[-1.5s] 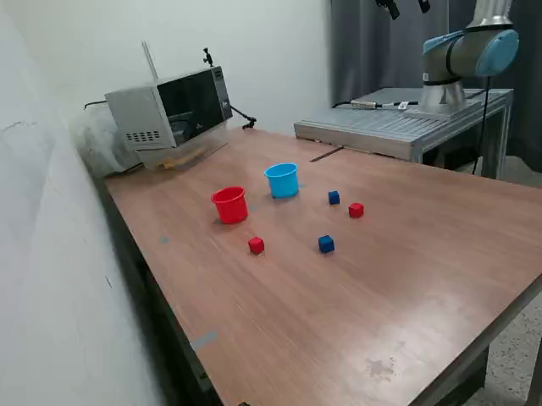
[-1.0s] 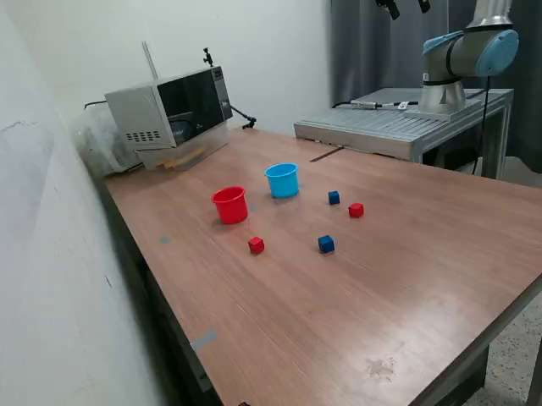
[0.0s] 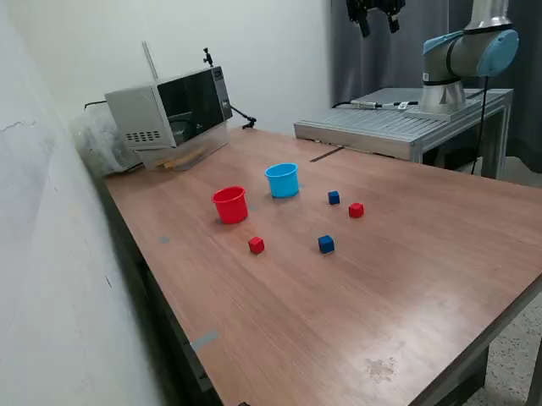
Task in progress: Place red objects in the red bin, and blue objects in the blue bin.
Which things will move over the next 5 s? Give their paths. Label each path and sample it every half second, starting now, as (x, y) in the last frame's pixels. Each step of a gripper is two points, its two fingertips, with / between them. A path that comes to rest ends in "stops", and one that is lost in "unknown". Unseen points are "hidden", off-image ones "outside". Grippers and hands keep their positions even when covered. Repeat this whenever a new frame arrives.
blue cube: (334, 198) (334, 198) (334, 198) (334, 198) (334, 198) (334, 198) (334, 198) (334, 198) (330, 193) (323, 174) (290, 150)
gripper: (369, 35)/(396, 31) (339, 69)/(362, 67) (328, 118)/(341, 123) (332, 158)/(342, 166) (335, 184)/(345, 196) (325, 186)/(333, 198) (328, 186)/(337, 198) (331, 188)/(340, 200) (335, 197)/(335, 197) (325, 176)/(325, 176) (293, 152)/(293, 152)

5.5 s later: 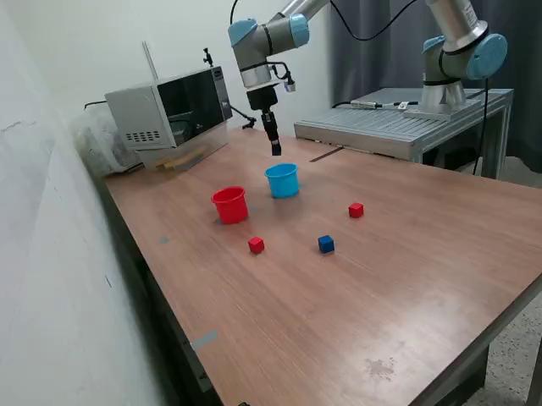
red cube: (356, 210) (356, 210) (356, 210) (356, 210) (356, 210) (356, 210) (356, 210) (356, 210) (356, 210) (354, 208) (335, 184)
gripper: (278, 151)/(278, 151) (276, 156)/(276, 156) (281, 151)/(287, 157) (320, 152)/(343, 155) (351, 158)/(382, 159) (349, 185)/(379, 187) (351, 198)/(379, 202) (344, 200)/(371, 205) (344, 203)/(371, 208) (357, 208)/(357, 208) (339, 185)/(339, 185)

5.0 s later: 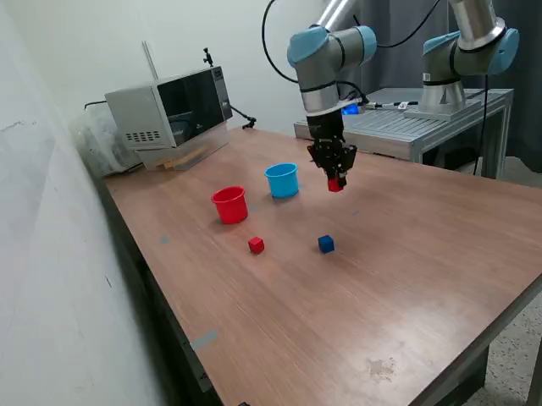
red cube: (335, 184) (284, 156) (246, 154) (231, 170) (225, 179) hidden hidden hidden hidden hidden hidden
gripper: (339, 185)/(339, 185) (287, 158)/(287, 158) (240, 151)/(240, 151) (228, 169)/(228, 169) (228, 183)/(228, 183) (228, 183)/(228, 183) (229, 173)/(232, 185) (228, 171)/(233, 181) (229, 189)/(240, 199) (239, 226)/(257, 236) (242, 236)/(262, 247)

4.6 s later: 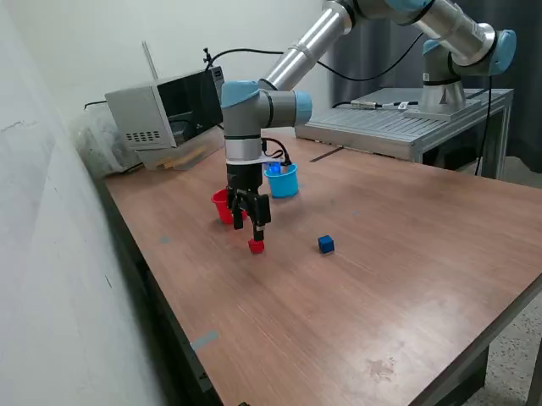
red cube: (256, 245) (256, 245) (256, 245) (252, 241) (240, 224) (221, 192) (215, 176) (222, 176) (224, 178) hidden hidden
gripper: (240, 230)/(259, 241) (242, 236)/(263, 247) (244, 237)/(267, 247) (254, 246)/(254, 246) (239, 225)/(239, 225) (217, 190)/(217, 190) (213, 176)/(213, 176) (222, 176)/(222, 176) (224, 179)/(224, 179) (231, 170)/(236, 186) (264, 180)/(275, 190)

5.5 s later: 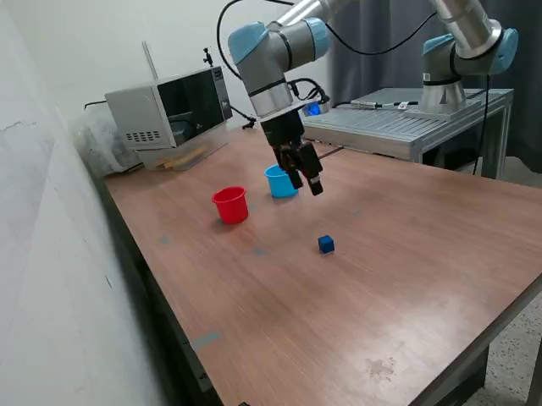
blue cube: (326, 244) (326, 244) (326, 244) (326, 244) (326, 244) (323, 243) (316, 240) (287, 215) (255, 178) (251, 162) (262, 157)
gripper: (300, 188)/(318, 194) (323, 204)/(346, 209) (327, 224)/(348, 235) (329, 232)/(352, 247) (324, 232)/(346, 248) (323, 235)/(344, 252) (315, 243)/(315, 243) (287, 221)/(287, 221) (249, 176)/(249, 176) (249, 164)/(249, 164) (262, 159)/(262, 159)

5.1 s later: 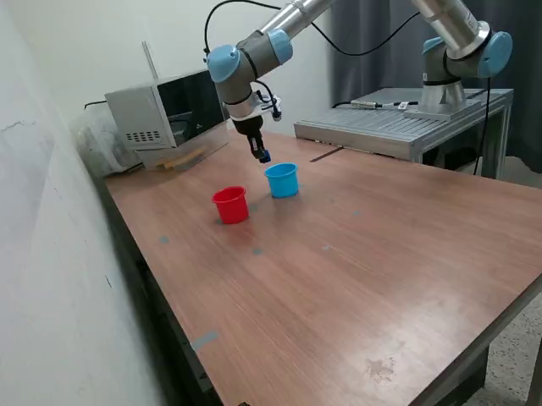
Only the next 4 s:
blue cube: (264, 156) (275, 158) (279, 160) hidden hidden hidden hidden hidden hidden
gripper: (264, 159)/(264, 159) (277, 161)/(277, 161) (278, 162)/(278, 162) (275, 155)/(279, 166) (281, 137)/(290, 149) (309, 95)/(323, 100) (347, 58)/(365, 60) (378, 39)/(399, 39) (382, 36)/(403, 36)

